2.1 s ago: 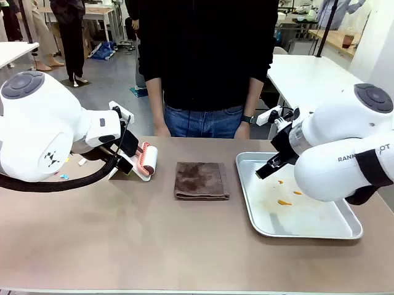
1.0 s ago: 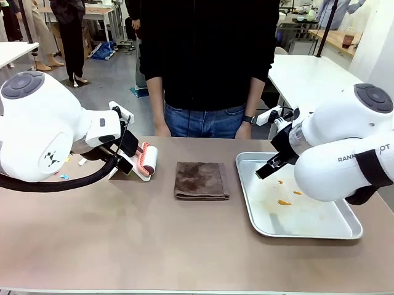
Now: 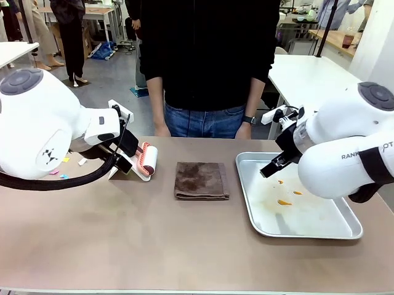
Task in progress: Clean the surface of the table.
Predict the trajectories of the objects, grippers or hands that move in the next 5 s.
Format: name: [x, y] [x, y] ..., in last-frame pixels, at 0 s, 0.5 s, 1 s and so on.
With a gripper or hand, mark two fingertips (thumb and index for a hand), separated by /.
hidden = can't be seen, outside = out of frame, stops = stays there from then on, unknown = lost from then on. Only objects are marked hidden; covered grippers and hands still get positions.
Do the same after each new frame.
robot's left gripper: [127, 172]/[105, 158] [122, 157]/[98, 144] [77, 130]/[61, 134] outside outside outside outside outside [53, 122]/[39, 136] [95, 120]/[75, 128] [114, 122]/[93, 132]
robot's right gripper: [283, 160]/[262, 173] [290, 154]/[268, 162] [331, 148]/[317, 140] outside outside outside outside [381, 158]/[386, 136] [328, 130]/[315, 115] [265, 146]/[243, 148] [239, 150]/[215, 153]

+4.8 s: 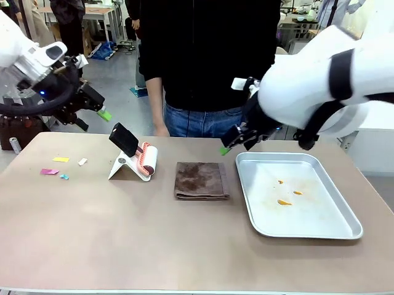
robot's left gripper: [109, 121]/[88, 130] [119, 124]/[99, 135] [132, 130]/[112, 142] [133, 134]/[114, 146] [133, 133]/[114, 145] [133, 133]/[114, 145] [133, 133]/[114, 145] [133, 133]/[114, 145] [131, 139]/[121, 145] [128, 142]/[126, 143] [129, 141]/[124, 144]
robot's right gripper: [246, 148]/[223, 151] [238, 160]/[212, 162] [237, 165]/[211, 167] [237, 165]/[211, 166] [251, 177]/[222, 178] [233, 178]/[206, 177] [230, 178]/[204, 177] [229, 180]/[204, 179] [222, 182]/[210, 182] [216, 180]/[213, 180] [216, 179]/[213, 179]

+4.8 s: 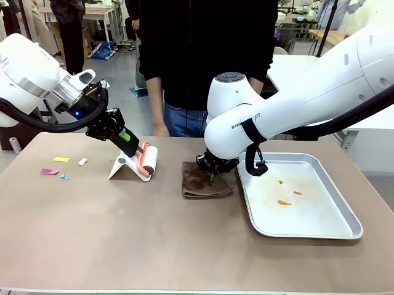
lint roller with black handle: [136, 152] [136, 143] [129, 134] [93, 124] [57, 115] [25, 123] [7, 149] [5, 158] stops
brown cloth: [206, 180] [208, 178] [214, 177] [243, 179] [271, 181] [303, 179] [334, 171] [345, 169] stops
hand on the left: [167, 141]/[163, 149] [167, 141]/[162, 149] [166, 140]/[162, 148] [167, 141]/[163, 149] [168, 141]/[164, 149] [169, 141]/[165, 149] [169, 141]/[165, 149] [169, 141]/[164, 149] [167, 141]/[163, 149] [167, 141]/[163, 149] [165, 130]/[161, 138]
robot's left gripper: [129, 141]/[124, 144] [129, 140]/[124, 143] [126, 118]/[122, 122] [98, 105]/[97, 110] [29, 98]/[30, 106] outside outside outside stops
robot's right gripper: [217, 179]/[212, 179] [215, 179]/[213, 179] [217, 167]/[216, 166] [191, 147]/[189, 146] [266, 166]/[267, 164] [315, 165]/[316, 163] [353, 157]/[355, 154] [360, 157]/[361, 154] stops

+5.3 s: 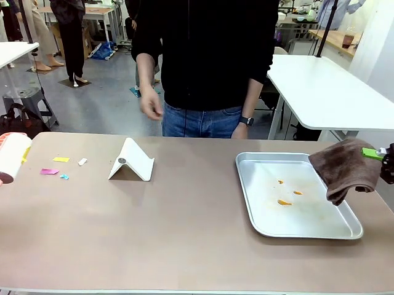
lint roller with black handle: [5, 157] [5, 157] [6, 158] [8, 156] [8, 148] [8, 147] [10, 157] [15, 159] [23, 159] [34, 157] [48, 154]
yellow paper scrap: [61, 159] [61, 159] [61, 159] [61, 159] [61, 159] [61, 159] [61, 159] [61, 159] [61, 159] [64, 158] [73, 154]
hand on the left: [163, 114]/[159, 120] [108, 123]/[83, 130] [109, 127]/[86, 135] [109, 127]/[86, 135] [109, 128]/[87, 135] [109, 127]/[86, 134] [108, 126]/[86, 133] [108, 126]/[86, 134] [108, 128]/[87, 135] [123, 132]/[107, 140] [155, 142]/[151, 150]
hand on the right: [231, 143]/[235, 151] [232, 143]/[235, 151] [233, 143]/[236, 151] [233, 143]/[236, 151] [232, 143]/[236, 151] [232, 142]/[235, 150] [232, 142]/[235, 150] [232, 142]/[235, 150] [232, 142]/[236, 150] [230, 142]/[233, 150] [223, 141]/[227, 149]
robot's left gripper: outside outside outside outside outside outside outside outside outside [14, 149]/[12, 154] [31, 147]/[28, 152]

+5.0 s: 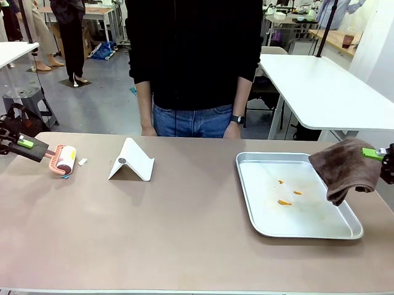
lint roller with black handle: [48, 154] [63, 153] [65, 146] [64, 137] [27, 137] [6, 146] [2, 153] stops
brown cloth: [345, 168] [345, 168] [345, 168] [345, 168] [345, 168] [345, 168] [345, 168] [343, 169] [340, 169] [337, 170] [333, 173]
yellow paper scrap: [73, 154] [86, 149] hidden hidden [53, 130] [21, 135] [12, 142] stops
blue paper scrap: [65, 177] hidden hidden [88, 146] [47, 147] hidden hidden hidden hidden hidden hidden
hand on the left: [155, 142]/[151, 150] [143, 146]/[140, 153] [154, 144]/[150, 152] [170, 142]/[166, 150] [180, 141]/[175, 149] [176, 141]/[171, 149] [172, 142]/[167, 150] stops
hand on the right: [223, 141]/[227, 149] [221, 145]/[224, 153] [228, 145]/[231, 152] [238, 143]/[241, 151] [245, 144]/[247, 152] [243, 144]/[246, 152] [238, 143]/[241, 151] [238, 142]/[241, 150] stops
robot's left gripper: [31, 147]/[28, 152] [48, 147]/[45, 151] [67, 146]/[64, 150] [56, 136]/[54, 140] [0, 126]/[1, 132] outside outside stops
robot's right gripper: [360, 155]/[362, 153] [360, 155]/[362, 153] [360, 155]/[362, 153] [360, 155]/[362, 153] [360, 155]/[362, 153] [360, 156]/[362, 153] [360, 156]/[362, 153] [360, 156]/[362, 153] [360, 156]/[362, 153] [343, 155]/[344, 153] [339, 158]/[338, 157]

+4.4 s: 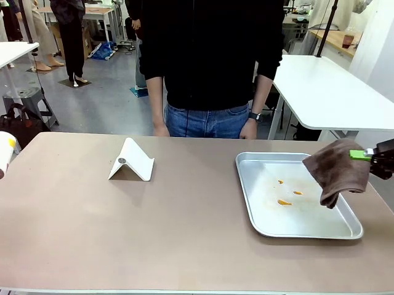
brown cloth: [338, 170] [334, 172] [330, 175] [326, 178] [309, 183] [298, 188] [290, 190] [277, 193] [269, 199] [272, 182] [304, 160]
robot's right gripper: [348, 157]/[349, 155] [339, 155]/[338, 154] [334, 166]/[333, 166] [328, 168]/[326, 167] [307, 175]/[305, 174] [290, 186]/[289, 185] [279, 190]/[278, 189] [265, 194]/[263, 194] [257, 200]/[255, 200] [272, 177]/[271, 176] [309, 148]/[310, 146]

